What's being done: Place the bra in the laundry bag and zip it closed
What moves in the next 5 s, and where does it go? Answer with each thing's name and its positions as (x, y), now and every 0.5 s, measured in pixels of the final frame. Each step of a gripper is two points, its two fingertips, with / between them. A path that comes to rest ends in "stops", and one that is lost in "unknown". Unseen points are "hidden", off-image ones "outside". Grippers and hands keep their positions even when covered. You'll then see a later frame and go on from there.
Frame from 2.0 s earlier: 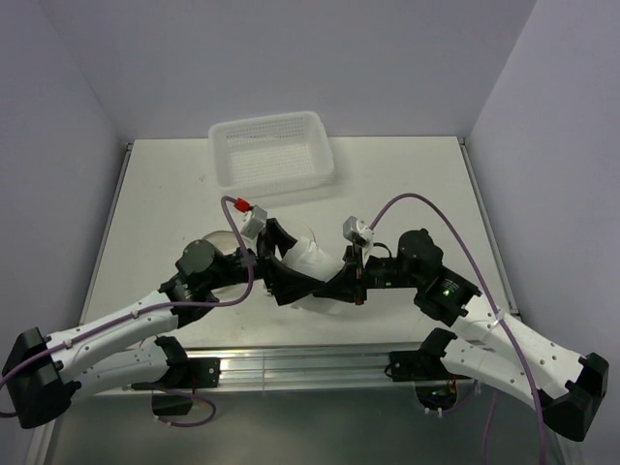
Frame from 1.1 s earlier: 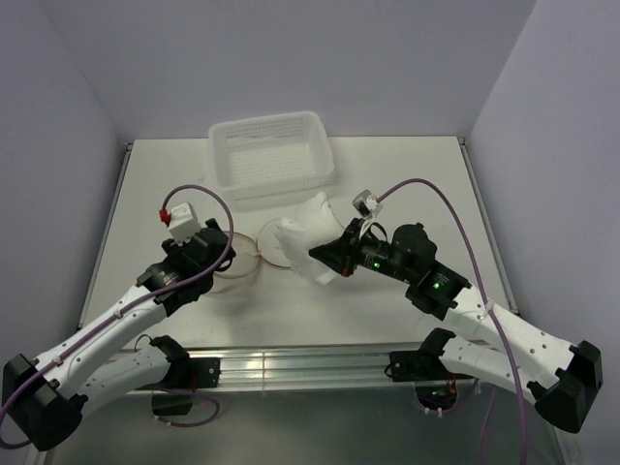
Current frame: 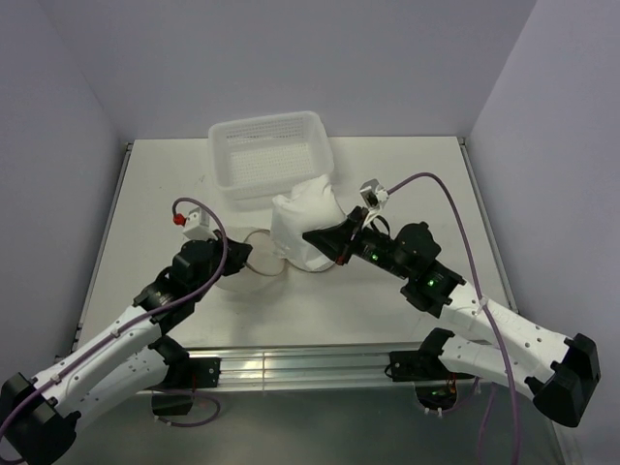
white bra: (308, 222) (302, 239) (296, 243) (298, 255) (309, 267) (314, 268) (308, 270) (299, 272) (302, 277) (303, 278) (304, 269)
round mesh laundry bag: (271, 254) (275, 262) (279, 265) (283, 268) (295, 273) (304, 271) (299, 272) (291, 274) (295, 278) (298, 281) (307, 274)
robot's left gripper: (249, 246)/(249, 246) (259, 248)/(259, 248) (262, 245)/(262, 245) (266, 242)/(266, 242) (298, 248)/(298, 248) (313, 259)/(315, 260) (296, 263)/(303, 264) (282, 253)/(298, 252) (287, 257)/(298, 257) (295, 260)/(295, 260) (301, 259)/(301, 259)
robot's right gripper: (304, 233)/(305, 232) (301, 252)/(302, 251) (292, 255)/(292, 255) (280, 269)/(281, 269) (287, 270)/(288, 270) (314, 271)/(315, 271) (292, 285)/(293, 284) (282, 284)/(296, 277) (295, 285)/(313, 277) (309, 283)/(309, 283) (303, 263)/(303, 263)

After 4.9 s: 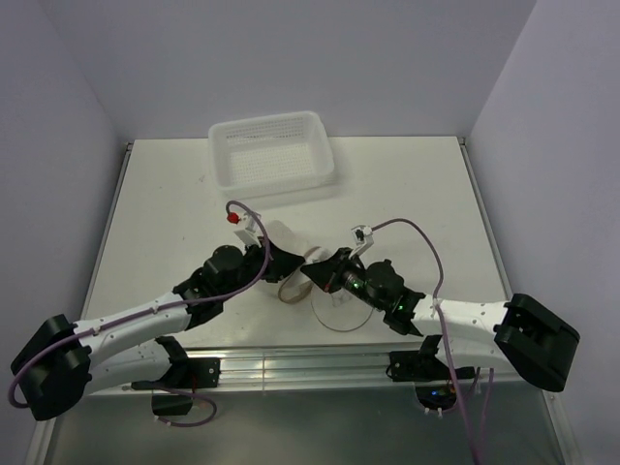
white bra: (305, 270) (302, 264) (301, 271) (300, 274) (300, 275) (300, 275) (311, 261) (311, 259) (314, 263) (325, 265) (316, 261)
round mesh laundry bag: (311, 277) (296, 264) (290, 272) (290, 275) (291, 276) (291, 276) (314, 256) (316, 253) (319, 259) (328, 263) (322, 271)
robot's left gripper: (303, 258)/(303, 258) (298, 265)/(298, 265) (290, 261)/(290, 261) (289, 261)/(289, 261) (289, 264)/(289, 264) (289, 263)/(289, 263) (286, 255)/(286, 255) (283, 247)/(283, 247) (295, 254)/(295, 254) (305, 245)/(305, 245) (296, 252)/(296, 252)
robot's right gripper: (303, 266)/(303, 266) (300, 264)/(303, 265) (296, 265)/(318, 265) (344, 266)/(355, 268) (341, 261)/(352, 263) (347, 259)/(347, 259) (361, 209)/(361, 209) (357, 225)/(357, 225) (379, 238)/(379, 238) (381, 233)/(381, 233) (307, 274)/(320, 266)

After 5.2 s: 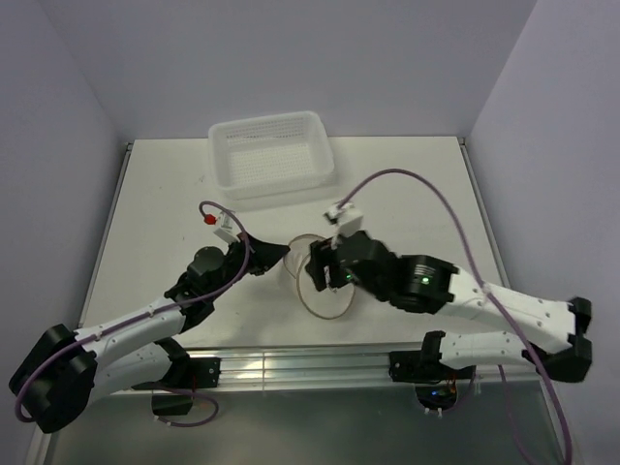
round mesh laundry bag: (317, 276) (316, 281) (315, 277) (316, 274) (316, 271) (317, 266) (310, 258) (306, 259) (308, 258) (310, 256) (314, 256)
robot's left gripper: (288, 247)/(288, 247) (291, 253)/(291, 253) (295, 238)/(298, 238) (264, 258)/(278, 260) (285, 317)/(301, 319) (304, 273)/(304, 273) (284, 234)/(284, 234) (263, 224)/(290, 222) (267, 275)/(285, 269) (289, 255)/(290, 255) (293, 252)/(294, 252)
robot's right gripper: (308, 266)/(331, 255) (338, 266)/(356, 265) (323, 256)/(344, 254) (334, 243)/(334, 243) (335, 241)/(335, 241) (334, 245)/(334, 245) (336, 254)/(336, 254) (339, 254)/(339, 254) (339, 254)/(339, 254) (337, 249)/(355, 255) (344, 256)/(358, 260)

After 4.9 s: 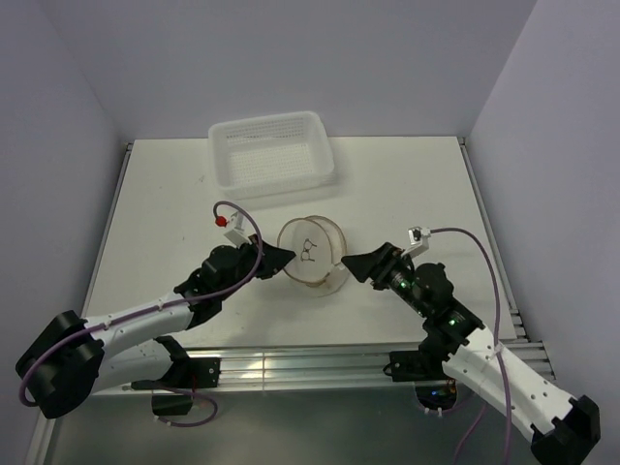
round mesh laundry bag: (314, 256) (317, 255) (320, 254) (321, 252) (322, 249) (322, 246) (321, 245) (321, 245) (320, 248) (310, 250) (305, 261)
robot's left gripper: (293, 253)/(293, 253) (298, 252)/(298, 252) (306, 249)/(306, 249) (301, 248)/(303, 247) (303, 254)/(307, 254) (330, 277)/(340, 278) (336, 269)/(346, 270) (341, 264)/(342, 264) (323, 270)/(323, 270) (290, 272)/(290, 272) (298, 278)/(298, 278)
robot's right gripper: (343, 258)/(357, 262) (336, 265)/(349, 270) (334, 264)/(343, 269) (339, 259)/(339, 259) (338, 248)/(338, 248) (338, 246)/(338, 246) (337, 247)/(337, 247) (338, 246)/(338, 246) (339, 249)/(339, 249) (335, 245)/(335, 245) (333, 242)/(350, 246)

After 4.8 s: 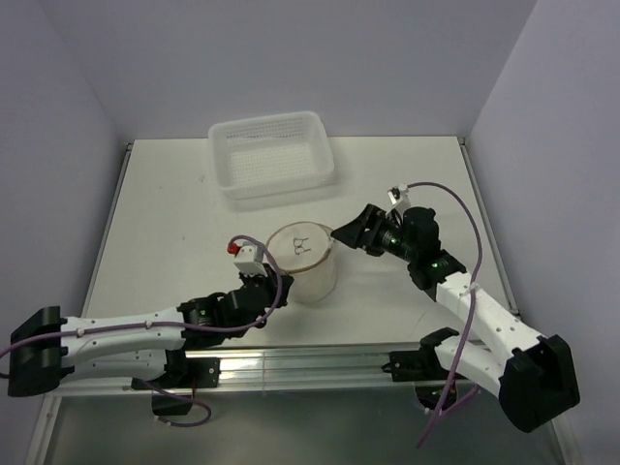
robot's left gripper: (291, 277)/(291, 277) (321, 274)/(321, 274) (324, 278)/(324, 278) (291, 276)/(291, 276) (303, 277)/(303, 277) (328, 273)/(328, 273) (324, 276)/(324, 276) (280, 271)/(280, 271) (303, 279)/(303, 279) (318, 281)/(318, 281) (288, 276)/(288, 276)
robot's right gripper: (332, 233)/(348, 239) (322, 267)/(335, 271) (329, 260)/(329, 260) (345, 242)/(345, 242) (331, 241)/(347, 244) (326, 260)/(341, 265) (332, 255)/(332, 255) (333, 241)/(333, 241) (321, 259)/(335, 261) (321, 269)/(329, 272) (335, 249)/(335, 249)

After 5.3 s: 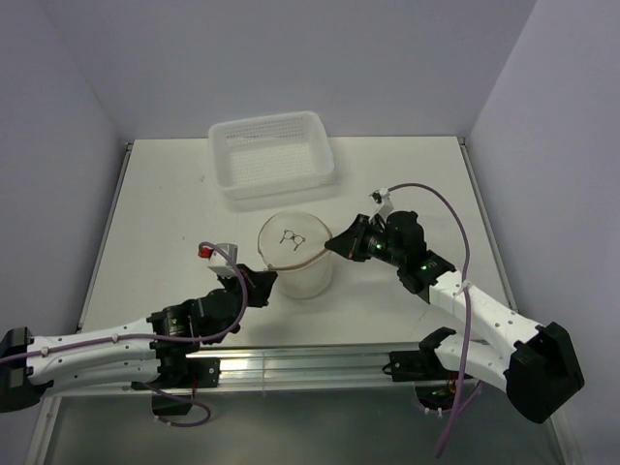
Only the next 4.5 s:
round mesh laundry bag: (297, 254) (301, 266) (297, 264) (304, 264) (316, 257) (314, 247) (298, 188) (282, 129) (267, 134) (264, 249)
robot's left gripper: (274, 272)/(274, 272) (300, 276)/(300, 276) (298, 277)/(298, 277) (289, 280)/(290, 280) (255, 269)/(279, 270) (230, 258)/(263, 260) (220, 257)/(256, 261) (209, 259)/(242, 257) (204, 261)/(236, 255) (213, 249)/(247, 244)
robot's right gripper: (327, 242)/(329, 243) (313, 268)/(329, 270) (319, 262)/(319, 262) (319, 264)/(319, 264) (331, 254)/(346, 257) (332, 246)/(348, 249) (336, 228)/(336, 228) (289, 119)/(289, 119) (266, 119)/(266, 119) (274, 230)/(289, 230)

